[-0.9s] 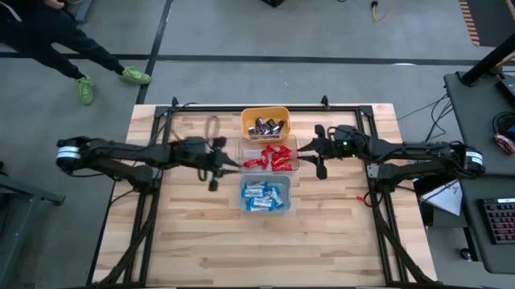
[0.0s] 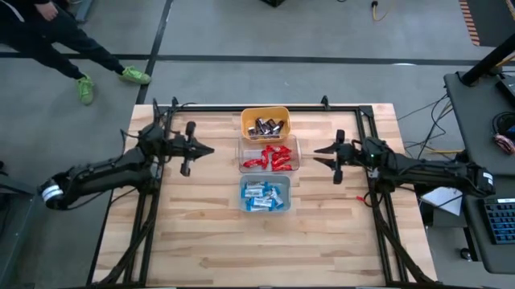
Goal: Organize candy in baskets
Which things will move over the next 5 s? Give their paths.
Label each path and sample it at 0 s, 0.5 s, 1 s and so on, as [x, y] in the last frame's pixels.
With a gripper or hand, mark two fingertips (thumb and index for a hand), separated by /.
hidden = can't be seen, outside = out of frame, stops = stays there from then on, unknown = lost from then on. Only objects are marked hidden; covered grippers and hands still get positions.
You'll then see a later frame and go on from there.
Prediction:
person's hand: [57, 11]/[53, 18] [58, 13]/[53, 20] [65, 10]/[60, 17] [65, 15]/[62, 21] [59, 26]/[57, 31] [97, 30]/[94, 35] [142, 33]/[138, 38] outside outside outside outside
robot's left gripper: [214, 151]/[214, 151] [207, 152]/[207, 152] [199, 149]/[199, 149] [200, 143]/[200, 143] [201, 140]/[201, 140] [207, 141]/[207, 141] [201, 158]/[201, 158] [203, 170]/[203, 170] stops
robot's right gripper: [313, 156]/[314, 151] [316, 154]/[317, 151] [320, 154]/[320, 151] [323, 149]/[324, 147] [325, 144]/[326, 142] [325, 144]/[326, 142] [324, 145]/[325, 143] [324, 146]/[325, 144] [324, 146]/[325, 144] [325, 147]/[326, 145] [326, 157]/[327, 155]

